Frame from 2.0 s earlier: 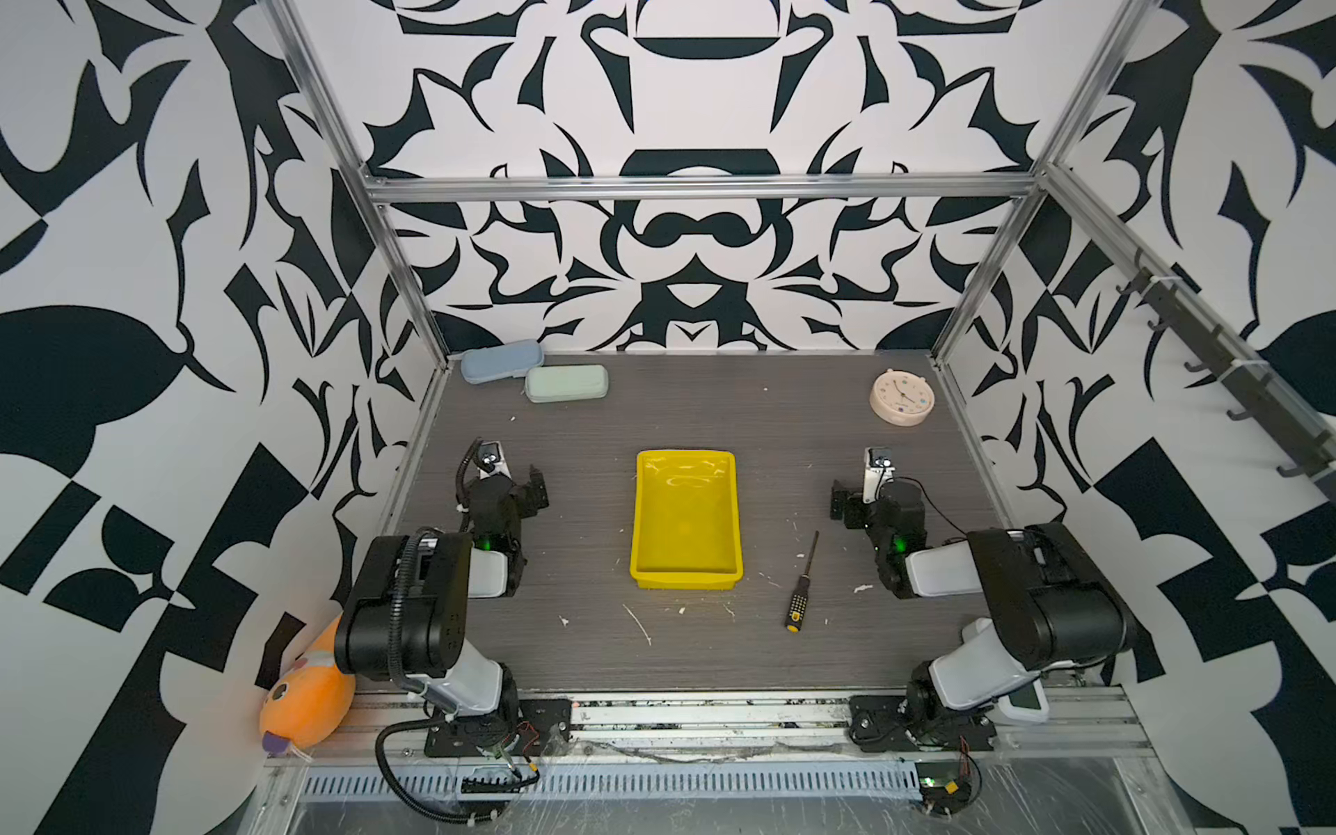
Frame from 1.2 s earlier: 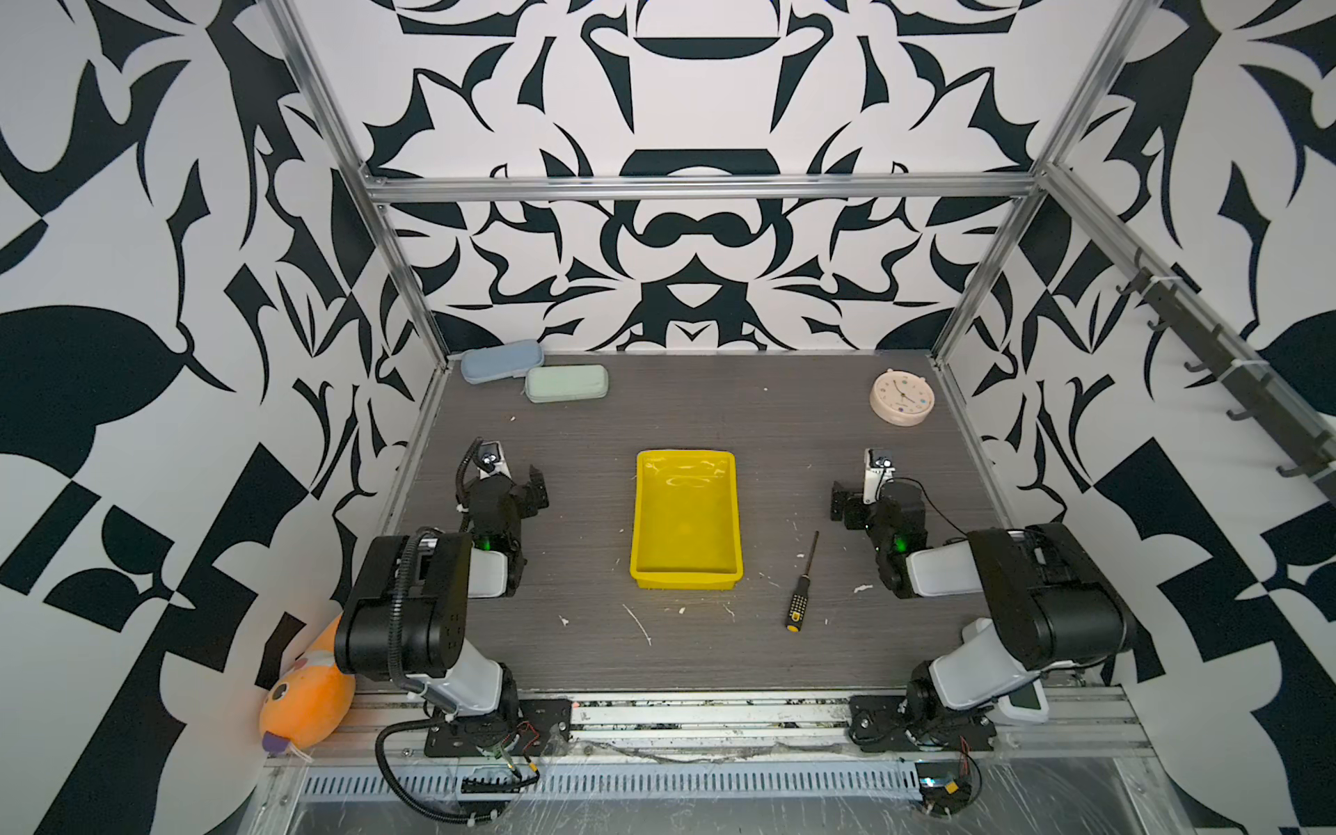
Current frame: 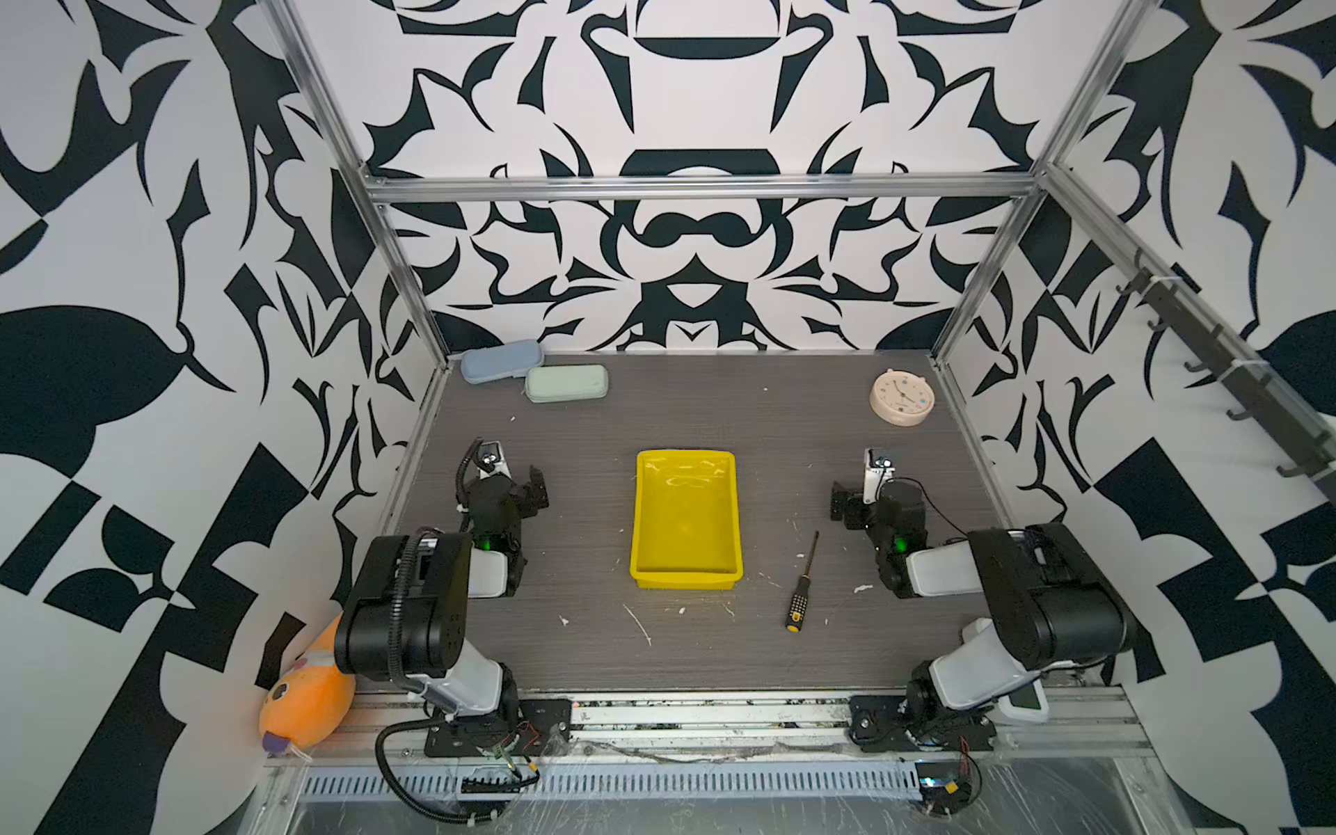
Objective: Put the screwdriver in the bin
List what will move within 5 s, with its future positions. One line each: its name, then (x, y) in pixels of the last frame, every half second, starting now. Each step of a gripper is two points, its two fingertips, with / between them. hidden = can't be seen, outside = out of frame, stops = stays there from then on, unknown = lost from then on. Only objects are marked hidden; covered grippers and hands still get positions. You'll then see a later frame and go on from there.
left gripper: (501, 468)/(534, 468) (501, 468)/(534, 468) (501, 468)/(534, 468) (501, 468)/(534, 468) (503, 469)/(536, 469) (510, 446)/(537, 436) (522, 509)/(549, 520) (507, 526)/(534, 539) (520, 536)/(545, 549) stops
right gripper: (835, 482)/(868, 482) (835, 482)/(868, 482) (838, 487)/(871, 487) (855, 446)/(890, 452) (897, 526)/(921, 507) (901, 554)/(925, 527) (906, 549)/(929, 524) (852, 559)/(875, 537) (787, 572)/(810, 551) (785, 574)/(810, 564) (784, 580)/(804, 578)

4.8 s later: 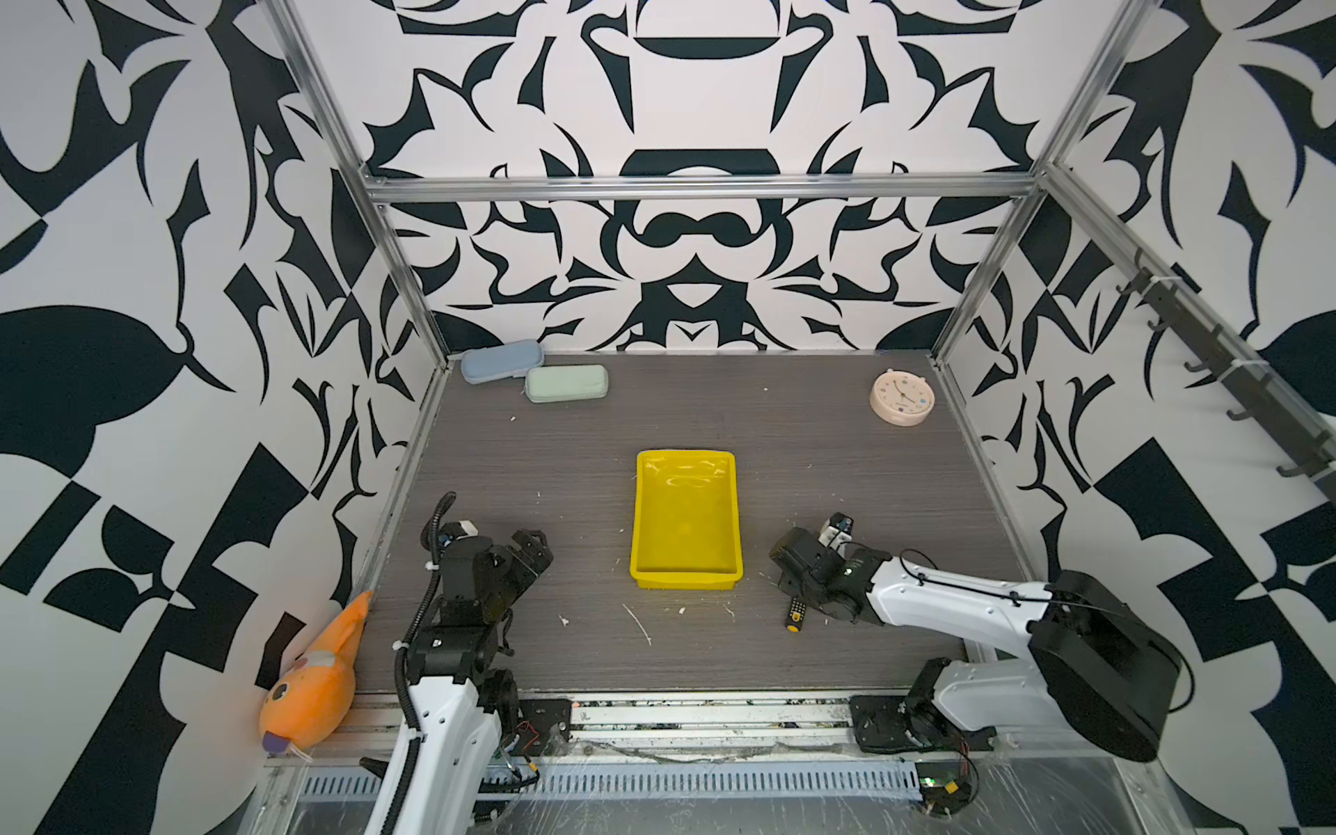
black and yellow screwdriver: (799, 587) (793, 584) (802, 574) (781, 524) (781, 539) (781, 539) (777, 526) (802, 526) hidden (685, 526) (685, 526)
right gripper: (783, 580)/(808, 578) (785, 580)/(799, 578) (793, 570)/(808, 574) (760, 524)/(774, 511) (772, 514)/(789, 499) (749, 530)/(766, 518) (747, 532)/(758, 518) (775, 532)/(783, 520) (724, 501)/(734, 491) (660, 534)/(674, 541) (655, 536)/(670, 545)

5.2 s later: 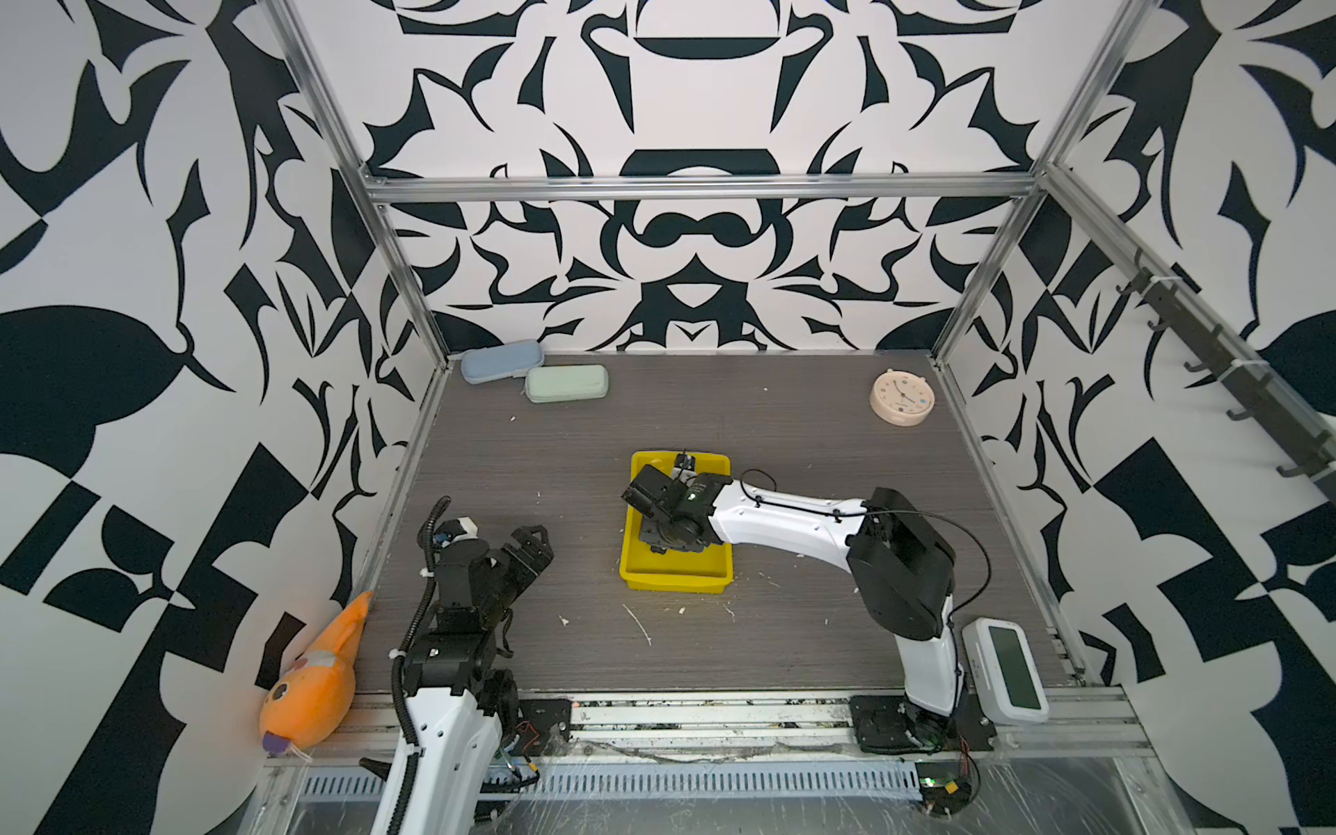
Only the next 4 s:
left gripper: (522, 530)/(547, 539) (522, 530)/(547, 539) (522, 530)/(547, 539) (522, 530)/(547, 539) (522, 530)/(547, 539) (522, 530)/(547, 539) (522, 530)/(547, 539) (512, 522)/(539, 533) (482, 494)/(513, 488)
right gripper: (655, 536)/(670, 545) (664, 526)/(685, 534) (676, 493)/(701, 505) (695, 478)/(722, 491) (712, 453)/(740, 458) (806, 457)/(835, 457) (821, 471)/(852, 471) (844, 485)/(877, 486) (844, 482)/(878, 484)

